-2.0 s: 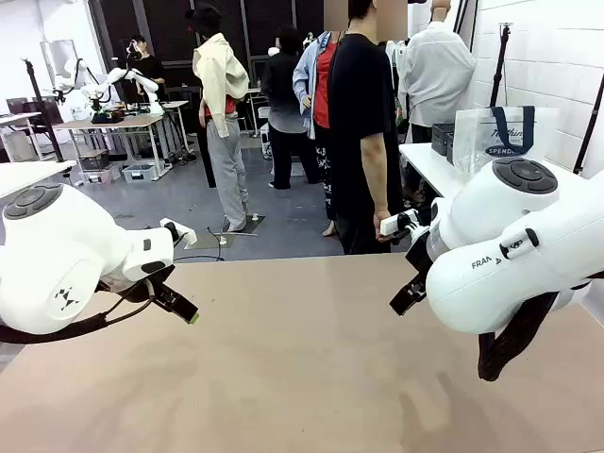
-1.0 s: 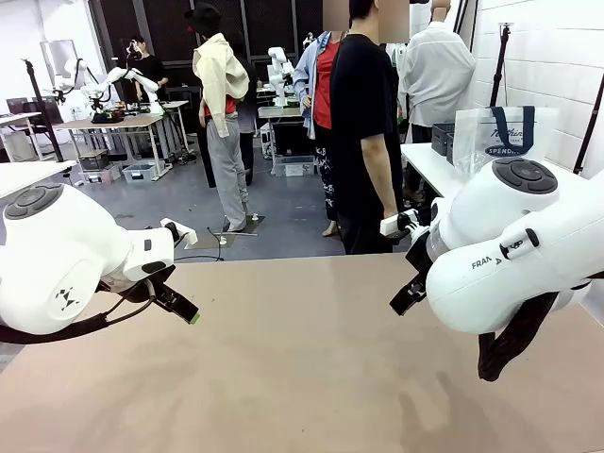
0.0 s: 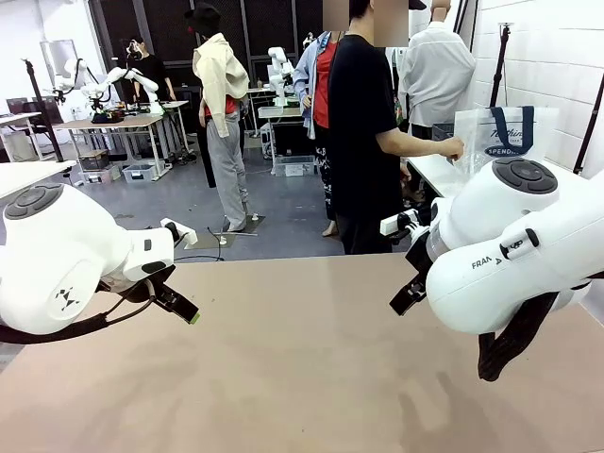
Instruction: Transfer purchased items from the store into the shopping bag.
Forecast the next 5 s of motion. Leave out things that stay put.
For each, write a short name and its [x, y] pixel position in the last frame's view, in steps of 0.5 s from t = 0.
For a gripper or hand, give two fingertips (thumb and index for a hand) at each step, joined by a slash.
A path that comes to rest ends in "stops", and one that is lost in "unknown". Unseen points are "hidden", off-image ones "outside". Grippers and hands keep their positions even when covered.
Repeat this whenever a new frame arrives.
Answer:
translucent white shopping bag with navy handles: [504, 148] [493, 141] [478, 124] [452, 112] [423, 121] [385, 149] [342, 200] [314, 248] [305, 271] [302, 277] [302, 278]
hand on the left: [462, 143]/[462, 152] [449, 131]/[450, 138] [431, 115]/[432, 122] [403, 109]/[406, 117] [368, 116]/[374, 125] [335, 133]/[341, 143] [312, 169]/[313, 179] [290, 205]/[289, 215] [280, 218]/[278, 230] [280, 216]/[278, 231] [275, 240]/[271, 251]
hand on the right: [409, 171]/[410, 180] [428, 161]/[428, 176] [446, 156]/[455, 169] [456, 150]/[471, 158] [454, 159]/[457, 168] [435, 186]/[423, 199] [377, 222]/[381, 244] [345, 261]/[356, 292] [344, 277]/[353, 308] [352, 269]/[359, 294] [385, 237]/[391, 252]

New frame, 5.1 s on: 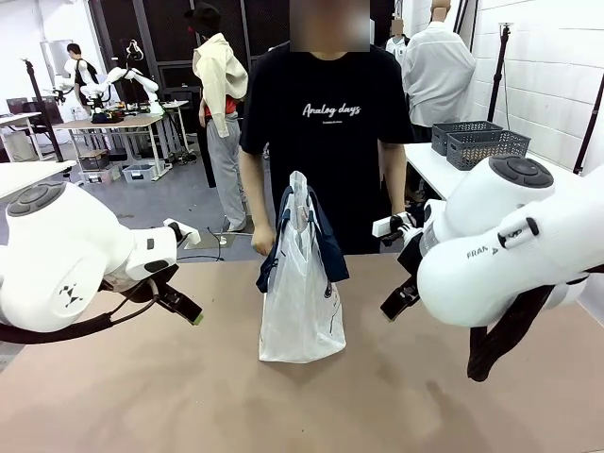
dark gray plastic basket: [487, 150] [487, 150] [487, 150] [487, 150] [487, 150] [487, 150] [487, 150] [487, 150] [476, 149] [465, 149] [456, 151]
brown spiral notebook: [487, 154] hidden [487, 154] [487, 154] [487, 154] [487, 154] [487, 154] [487, 154] [476, 153] [465, 152] [456, 154]
hand on the left: [274, 246]/[269, 256] [280, 245]/[276, 257] [279, 244]/[275, 257] [285, 241]/[282, 254] [294, 236]/[291, 249] [375, 246]/[365, 253] [405, 231]/[398, 242] [394, 236]/[385, 246] [403, 202]/[401, 214] [412, 167]/[417, 182] [417, 141]/[428, 158]
hand on the right: [393, 229]/[398, 242] [394, 245]/[400, 255] [405, 245]/[413, 256] [381, 240]/[386, 249] [369, 224]/[375, 230] [408, 163]/[412, 172] [453, 136]/[454, 148] [458, 138]/[458, 149] [444, 135]/[446, 147] [429, 133]/[433, 144] [418, 132]/[424, 144]
robot's left gripper: [197, 321]/[167, 303] [205, 293]/[178, 282] [217, 223]/[186, 221] [220, 223]/[189, 221] [223, 218]/[178, 224] [253, 209]/[208, 219] [264, 213]/[216, 226] [280, 206]/[232, 223] [285, 210]/[238, 227] [291, 212]/[244, 231] [297, 220]/[251, 239]
robot's right gripper: [420, 294]/[388, 316] [417, 272]/[386, 292] [395, 189]/[362, 206] [394, 190]/[361, 206] [386, 175]/[348, 186] [355, 165]/[314, 174] [358, 170]/[316, 179] [356, 182]/[313, 187] [352, 187]/[309, 192] [341, 195]/[298, 198] [336, 204]/[293, 205]

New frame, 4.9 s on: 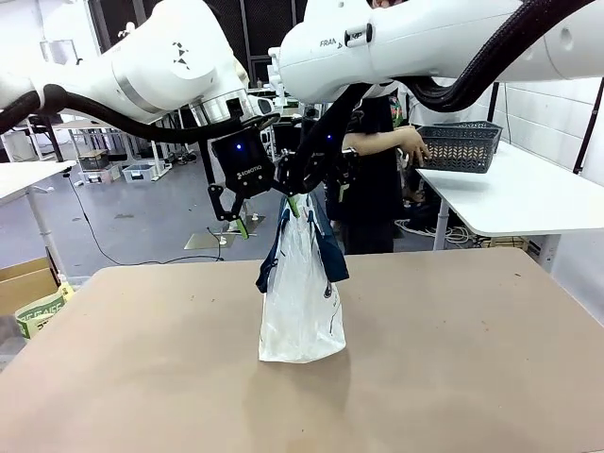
translucent white shopping bag with navy handles: [302, 278] [300, 276] [299, 273] [302, 270] [300, 267] stops
dark gray plastic basket: [456, 148] [455, 160] [451, 175] [448, 202] [461, 229] [471, 252] [477, 271] [483, 291] [482, 294] stops
brown spiral notebook: [456, 152] [456, 164] [454, 179] [451, 206] [461, 233] [469, 256] [474, 274] [480, 292] stops
small red item: hidden hidden hidden hidden hidden [433, 238] [435, 254] [437, 270] [437, 273] [435, 273] hidden
small white and blue item: hidden hidden hidden hidden [437, 261] [444, 291] [449, 314] [454, 337] [453, 342] stops
hand on the left: [419, 140]/[430, 157] [409, 146]/[419, 165] [398, 154]/[406, 173] [393, 167]/[397, 188] [404, 183]/[404, 207] [410, 199]/[408, 225] [412, 215]/[410, 241] [414, 231]/[412, 258] [414, 235]/[411, 261] [429, 222]/[428, 243] [438, 253]/[445, 262]
hand on the right: [418, 131]/[424, 143] [416, 135]/[423, 148] [413, 142]/[421, 157] [415, 161]/[426, 177] [429, 180]/[442, 197] [436, 196]/[452, 214] [438, 210]/[455, 228] [440, 224]/[459, 242] [441, 226]/[460, 245] [438, 222]/[454, 235] [433, 206]/[441, 220]
robot's left gripper: [296, 218]/[249, 237] [291, 228]/[257, 242] [279, 236]/[267, 241] [257, 241]/[256, 242] [237, 248]/[236, 249] [241, 244]/[240, 244] [243, 244]/[242, 244] [231, 245]/[230, 245] [227, 248]/[226, 248] [235, 253]/[235, 253] [236, 251]/[235, 251]
robot's right gripper: [336, 202]/[293, 203] [332, 209]/[296, 210] [319, 215]/[306, 215] [325, 217]/[325, 217] [351, 213]/[351, 213] [358, 215]/[357, 215] [357, 214]/[357, 214] [366, 216]/[366, 216] [367, 220]/[366, 220] stops

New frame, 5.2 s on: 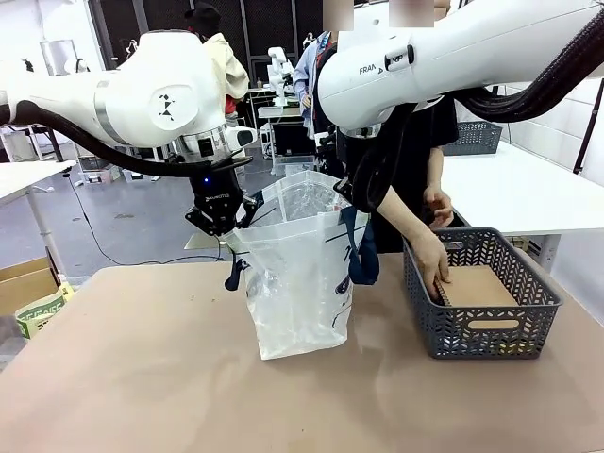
brown spiral notebook: [477, 293] [445, 223] [384, 160] [359, 170] [335, 180] [312, 190] [299, 209] [299, 244] [300, 278] hidden hidden
clear tape roll: hidden hidden [479, 283] [476, 270] [465, 237] [454, 203] [444, 183] [435, 187] [427, 190] hidden [303, 177]
yellow and black utility knife: hidden [465, 293] [463, 288] [458, 266] [456, 224] [454, 183] [450, 159] [443, 164] [435, 169] hidden [287, 151]
hand on the left: [438, 280]/[449, 282] [399, 215]/[407, 214] [342, 159]/[349, 168] [331, 157]/[335, 169] [314, 156]/[312, 168] [297, 155]/[289, 167] [287, 167]/[274, 179] [289, 200]/[274, 210] [290, 232]/[273, 242] [289, 148]/[283, 159] [286, 174]/[287, 190]
hand on the right: [430, 197]/[435, 214] [452, 218]/[459, 230] [465, 269]/[477, 278] [464, 272]/[476, 277] [456, 232]/[462, 239] [448, 192]/[448, 200] [442, 170]/[437, 179] [438, 173]/[431, 183] [433, 177]/[425, 188] [364, 160]/[359, 174] [304, 161]/[305, 182]
robot's right gripper: [364, 220]/[363, 220] [364, 220]/[363, 220] [364, 220]/[363, 220] [364, 220]/[363, 220] [364, 220]/[363, 220] [364, 220]/[363, 220] [367, 222]/[367, 222] [373, 224]/[373, 224] stops

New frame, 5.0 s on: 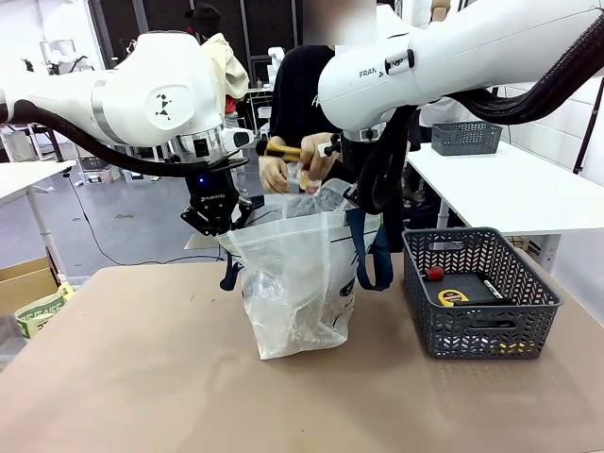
clear tape roll: [303, 177] [303, 210] [304, 236] hidden hidden hidden hidden hidden hidden hidden hidden
yellow and black utility knife: [287, 151] [291, 200] [293, 240] hidden hidden hidden hidden hidden hidden hidden hidden
yellow tape measure: [452, 299] [452, 299] [452, 299] [452, 299] [451, 299] [448, 295] [439, 285] [422, 226] [381, 240] [335, 276] [289, 312]
long black tool: [481, 309] [481, 309] [481, 309] [481, 309] [481, 309] [479, 307] [470, 300] [471, 301] [424, 257] [366, 202] [307, 146]
hand on the left: [286, 174]/[287, 190] [288, 184]/[287, 198] [298, 189]/[297, 201] [339, 175]/[341, 186] [434, 213]/[432, 227] [460, 285]/[450, 297] [453, 285]/[438, 293] [438, 222]/[427, 233] [394, 195]/[385, 207] [342, 181]/[335, 191] [291, 166]/[285, 176]
hand on the right: [304, 161]/[305, 182] [300, 195]/[304, 213] [311, 215]/[317, 229] [383, 177]/[381, 192] [471, 280]/[484, 307] [472, 300]/[479, 323] [460, 289]/[476, 310] [455, 293]/[475, 310] [414, 252]/[427, 267] [364, 201]/[365, 213] [314, 149]/[304, 159]

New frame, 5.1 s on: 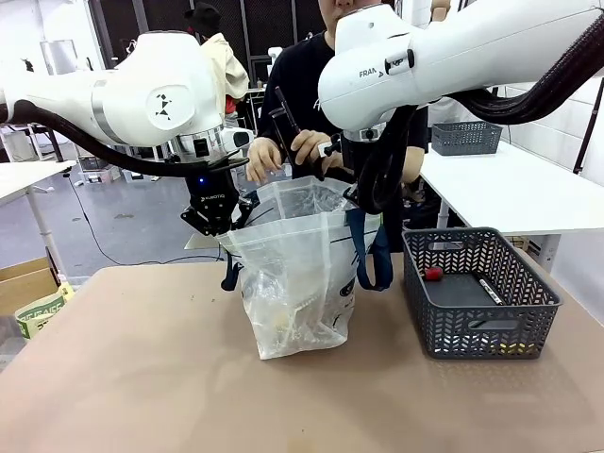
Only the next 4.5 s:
long black tool: [295, 135] [288, 163] [304, 201] hidden hidden hidden hidden hidden hidden hidden
small red item: [433, 274] [433, 274] [433, 274] hidden hidden hidden hidden hidden hidden [411, 230]
black and white marker: [489, 290] [489, 290] [489, 290] [486, 290] [482, 291] [477, 292] hidden hidden hidden [441, 231]
small white and blue item: [450, 342] [450, 342] [450, 342] [450, 342] [450, 342] [450, 342] [450, 342] [450, 342] [452, 339] [436, 275]
hand on the left: [280, 163]/[275, 173] [295, 166]/[294, 178] [306, 171]/[302, 187] [347, 198]/[341, 213] [396, 230]/[389, 243] [444, 262]/[437, 273] [456, 262]/[446, 273] [458, 254]/[446, 266] [444, 218]/[435, 230] [433, 219]/[429, 234]
hand on the right: [304, 139]/[292, 148] [294, 162]/[290, 179] [296, 190]/[309, 209] [342, 219]/[359, 236] [399, 249]/[415, 262] [457, 279]/[471, 287] [468, 290]/[483, 300] [467, 297]/[485, 310] [470, 303]/[481, 319] [454, 256]/[453, 277]

